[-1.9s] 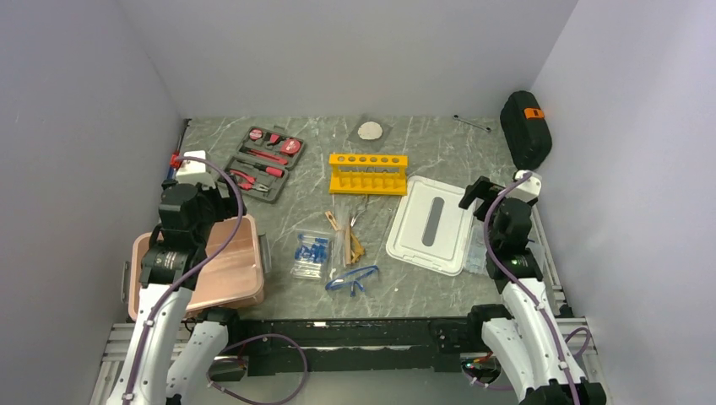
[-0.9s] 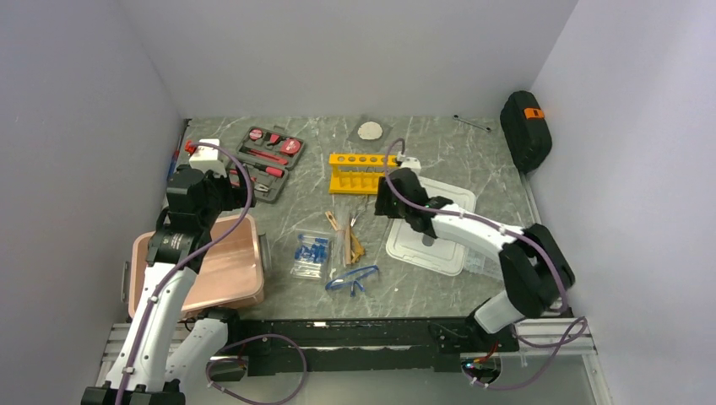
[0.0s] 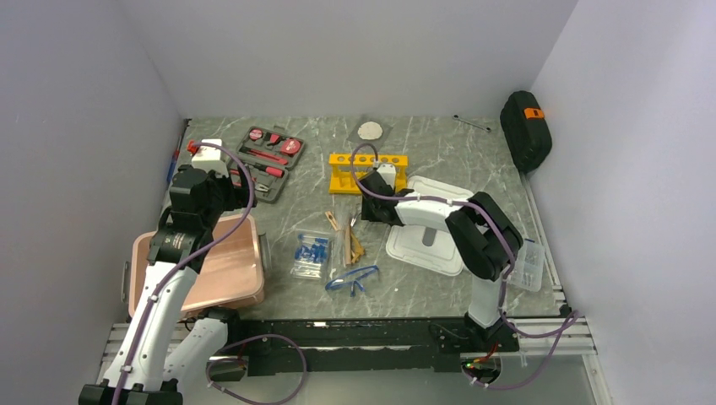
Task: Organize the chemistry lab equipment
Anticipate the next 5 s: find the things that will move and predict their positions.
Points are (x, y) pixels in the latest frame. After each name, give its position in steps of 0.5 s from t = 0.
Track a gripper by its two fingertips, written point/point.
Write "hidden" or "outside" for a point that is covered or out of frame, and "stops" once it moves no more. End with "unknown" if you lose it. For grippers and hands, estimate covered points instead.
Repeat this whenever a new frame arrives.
clear glass test tube: (370, 220) (370, 220) hidden hidden (337, 218) (332, 217) (329, 214) (327, 207) (325, 201) (331, 213) (335, 222)
robot's left gripper: (217, 183)/(253, 182) (214, 183)/(251, 182) (215, 183)/(252, 182) (250, 182)/(281, 184) (301, 193)/(324, 194) (316, 205)/(333, 201) (325, 207)/(332, 205) (328, 208)/(332, 207) (316, 192)/(321, 194) (335, 218)/(337, 223) (341, 225)/(342, 230)
robot's right gripper: (368, 213)/(380, 214) (368, 214)/(375, 214) (369, 231)/(374, 231) (368, 239)/(373, 238) (346, 226)/(352, 225) (329, 224)/(335, 222) (326, 224)/(331, 222) (322, 226)/(334, 221) (339, 201)/(364, 192) (332, 207)/(345, 198) (325, 208)/(332, 201)

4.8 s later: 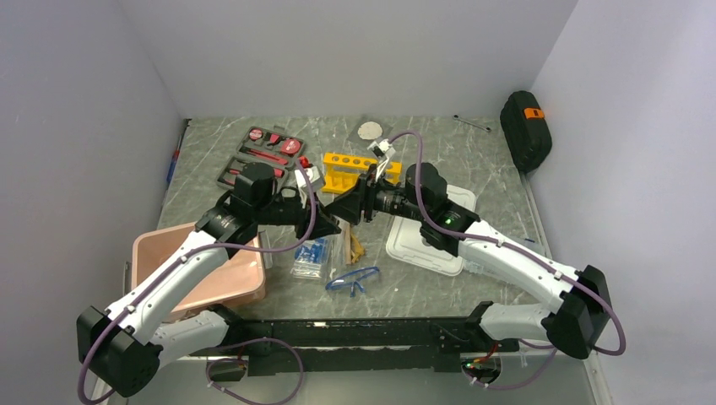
clear glass test tube: (335, 222) (335, 221) (337, 218) (363, 186) (391, 150) (396, 138) (392, 144) (390, 152) (389, 162) (388, 169) (387, 176)
robot's left gripper: (340, 224)/(341, 229) (343, 224)/(344, 228) (342, 217)/(347, 229) (318, 195)/(336, 214) (290, 182)/(315, 193) stops
robot's right gripper: (326, 207)/(334, 200) (326, 206)/(330, 202) (330, 201)/(335, 198) (365, 173)/(371, 172) (393, 130)/(399, 129) (394, 118)/(401, 117) (388, 119)/(394, 118) (387, 126)/(393, 125) (384, 138)/(390, 137) (383, 140)/(389, 139) (375, 145)/(398, 139)

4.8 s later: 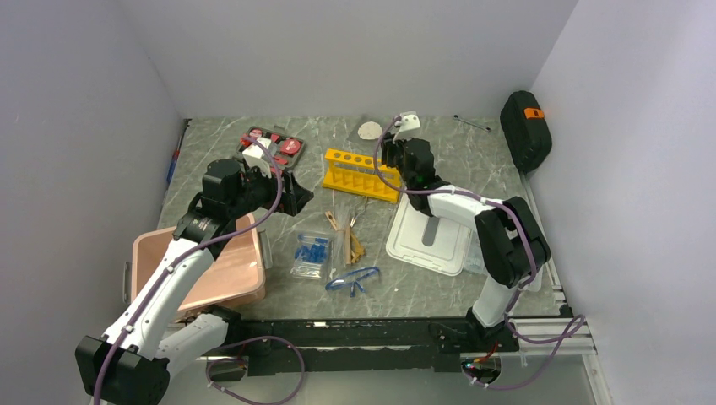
small clear glass funnel: (387, 217) (387, 217) (387, 217) hidden hidden hidden hidden hidden (333, 179) (263, 189) (222, 205)
robot's left gripper: (287, 184)/(313, 193) (285, 184)/(312, 193) (269, 185)/(299, 191) (266, 184)/(297, 190) (266, 184)/(297, 190) (266, 184)/(297, 190) (266, 184)/(297, 190) (265, 184)/(296, 189) (209, 180)/(246, 176) (150, 192)/(188, 173) (114, 169)/(157, 144)
robot's right gripper: (380, 143)/(393, 140) (375, 146)/(405, 139) (401, 145)/(431, 149) (386, 216)/(404, 219) (376, 215)/(389, 216) (384, 215)/(394, 216) (385, 210)/(387, 210) (380, 203)/(381, 203) (339, 185)/(341, 184) (265, 194)/(266, 193) (222, 210)/(223, 208)

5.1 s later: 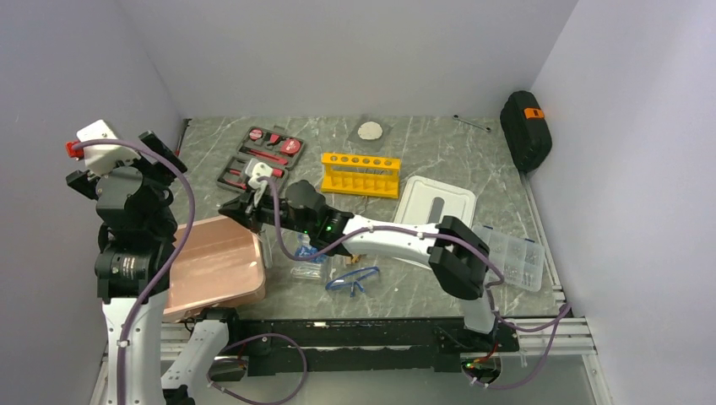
pink plastic bin: (200, 266) (201, 268) (204, 268) (212, 266) (221, 262) (223, 258) stops
small clear glass funnel: (218, 207) (203, 226) (202, 231) (215, 234) (229, 246) (235, 254) (241, 259) (245, 263) stops
robot's left gripper: (115, 169)/(158, 144) (122, 169)/(166, 147) (125, 168)/(170, 147) (136, 166)/(182, 150) (156, 164)/(200, 153) (163, 165)/(206, 155) (164, 166)/(208, 156) (169, 167)/(212, 158) (181, 161)/(223, 155) (255, 166)/(288, 170) (319, 197)/(340, 206)
robot's right gripper: (219, 211)/(220, 209) (205, 230)/(205, 228) (202, 236)/(202, 234) (216, 238)/(217, 237) (228, 247)/(228, 246) (233, 243)/(234, 241) (232, 244)/(235, 236) (228, 243)/(232, 229) (262, 222)/(270, 208) (370, 190)/(383, 186) (437, 181)/(454, 185)

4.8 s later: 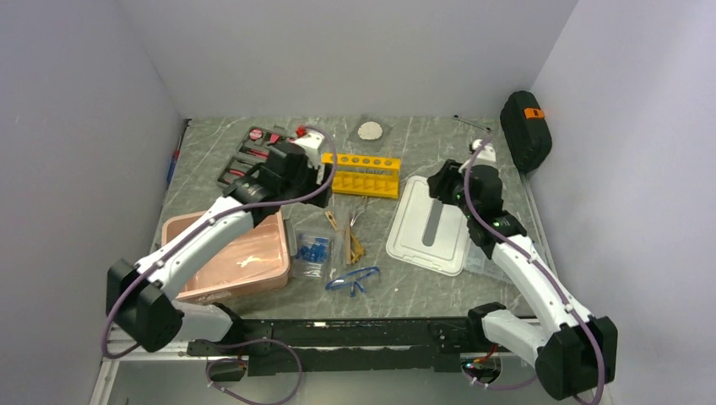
clear bag of plastic pipettes: (340, 237) (340, 237) (340, 237) (340, 237) (339, 237) (339, 236) (313, 224) (270, 208) (241, 222) (241, 241) (242, 245)
robot's left gripper: (306, 184)/(332, 193) (329, 224)/(345, 231) (335, 231)/(347, 236) (337, 229)/(347, 232) (340, 230)/(347, 231) (346, 229)/(346, 229) (336, 205)/(336, 205) (269, 187)/(269, 187) (235, 214)/(235, 214) (234, 240)/(234, 240) (236, 240)/(236, 237)
robot's right gripper: (428, 179)/(443, 182) (441, 184)/(458, 189) stops

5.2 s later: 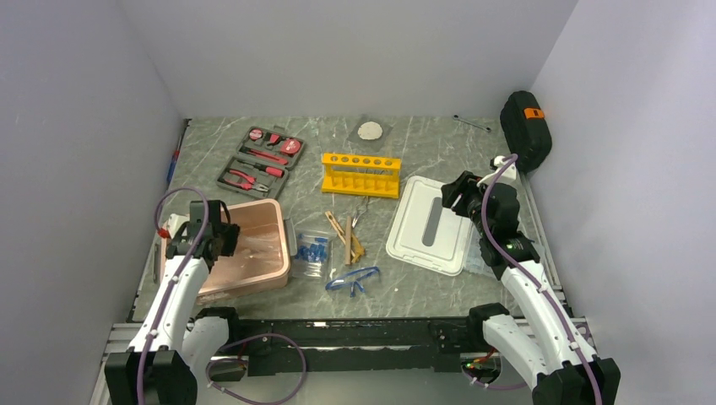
blue safety glasses: (352, 280) (352, 280) (352, 280) (352, 280) (352, 280) (352, 280) (351, 278) (347, 272) (345, 259) (349, 241) (348, 235)
robot's left gripper: (234, 241)/(237, 232) (231, 248)/(237, 225) (209, 230)/(232, 205) (235, 172)/(269, 174) (239, 185)/(272, 189) (235, 185)/(269, 188) (234, 185)/(268, 188) (234, 185)/(268, 188) (240, 185)/(273, 190) (289, 191)/(310, 211) (327, 218)/(338, 238)
robot's right gripper: (444, 186)/(462, 191) (444, 186)/(462, 191) (446, 187)/(463, 191) (392, 224)/(412, 215) (353, 280)/(367, 252) (353, 294)/(362, 264) (356, 289)/(363, 267) (357, 282)/(361, 268) (355, 273)/(360, 261) (348, 248)/(354, 241) (345, 246)/(349, 240)

